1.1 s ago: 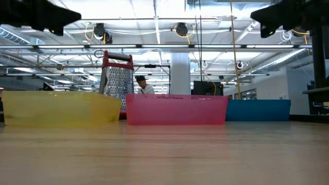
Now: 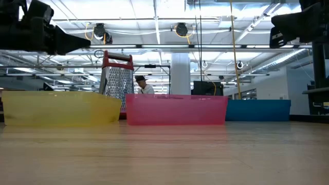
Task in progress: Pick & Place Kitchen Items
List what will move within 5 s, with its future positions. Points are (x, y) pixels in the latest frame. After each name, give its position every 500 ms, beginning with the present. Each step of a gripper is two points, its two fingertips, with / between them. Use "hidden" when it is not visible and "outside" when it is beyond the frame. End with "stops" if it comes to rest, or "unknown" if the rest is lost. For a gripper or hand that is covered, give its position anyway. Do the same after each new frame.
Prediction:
robot's left gripper: (92, 43)/(91, 43) (87, 39)/(87, 38) (86, 48)/(85, 48) (85, 51)/(85, 51) (86, 47)/(85, 46) stops
robot's right gripper: (272, 19)/(272, 19) (270, 39)/(270, 39) (271, 43)/(271, 43) (270, 44)/(269, 44) (269, 39)/(269, 39) stops

